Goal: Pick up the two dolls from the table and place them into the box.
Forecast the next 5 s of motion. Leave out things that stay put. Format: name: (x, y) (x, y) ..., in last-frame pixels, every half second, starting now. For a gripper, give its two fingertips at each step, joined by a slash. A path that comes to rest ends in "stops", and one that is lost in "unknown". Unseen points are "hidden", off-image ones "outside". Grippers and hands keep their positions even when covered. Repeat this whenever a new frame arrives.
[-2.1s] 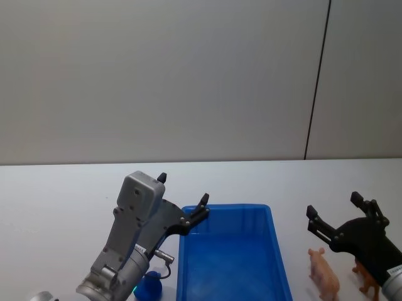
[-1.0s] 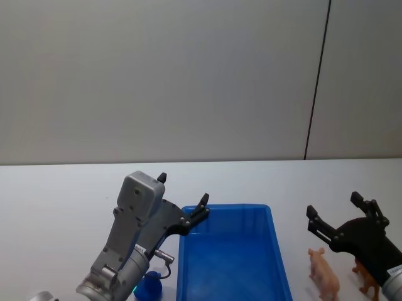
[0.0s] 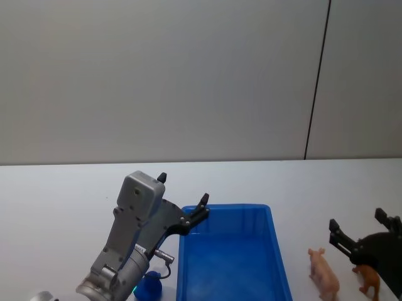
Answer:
brown toy lion: (367, 268) (367, 268) (368, 267) (368, 266) (364, 257) (354, 236) (301, 252) (249, 268) (207, 281) stops
robot's right gripper: (331, 223)/(375, 212) (347, 245)/(391, 236) (352, 266)/(395, 260) (358, 276)/(388, 273) (366, 272)/(378, 271) (352, 248)/(364, 245) (313, 226)/(324, 221) (263, 226)/(276, 218) (234, 234)/(263, 217) (251, 235)/(286, 218) (284, 244)/(323, 230)

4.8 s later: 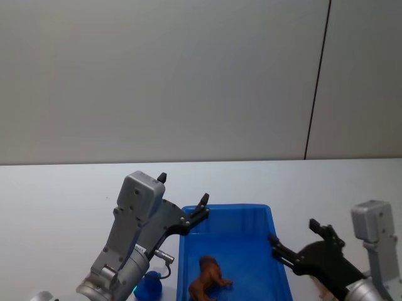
pink toy pig: (324, 275) (324, 275) (324, 274) (322, 269) (311, 249) (276, 242) (243, 258) (233, 286) stops
robot's left gripper: (163, 176)/(203, 196) (163, 176)/(203, 196) (163, 176)/(203, 196) (163, 176)/(203, 196) (163, 176)/(203, 196) (163, 176)/(203, 196) (163, 176)/(203, 196) (163, 176)/(203, 196) (163, 176)/(203, 196) (162, 178)/(202, 198) (147, 191)/(186, 210)
robot's right gripper: (271, 238)/(309, 223) (299, 254)/(338, 242) (316, 274)/(347, 266) (323, 282)/(338, 279) (312, 263)/(327, 258) (283, 237)/(298, 230) (239, 231)/(262, 216) (239, 230)/(274, 209) (274, 224)/(313, 209) (294, 224)/(335, 212) (300, 225)/(341, 213)

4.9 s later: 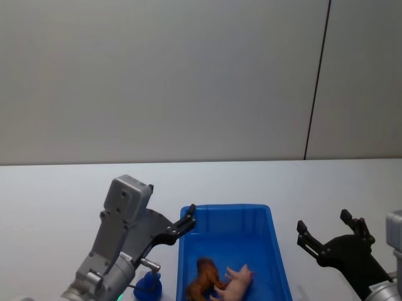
blue rubber duck: (148, 287) (148, 287) (148, 287) (148, 287) (149, 287) (152, 285) (152, 269) (152, 254) (157, 236) (191, 217) (234, 226)
robot's left gripper: (150, 188)/(190, 207) (139, 208)/(177, 227) (135, 230)/(172, 249) (133, 250)/(168, 269) (138, 264)/(170, 282) (151, 273)/(167, 284) (156, 276)/(164, 281) (149, 257)/(154, 261) (154, 224)/(158, 226) (188, 203)/(192, 207) (220, 186)/(239, 205)

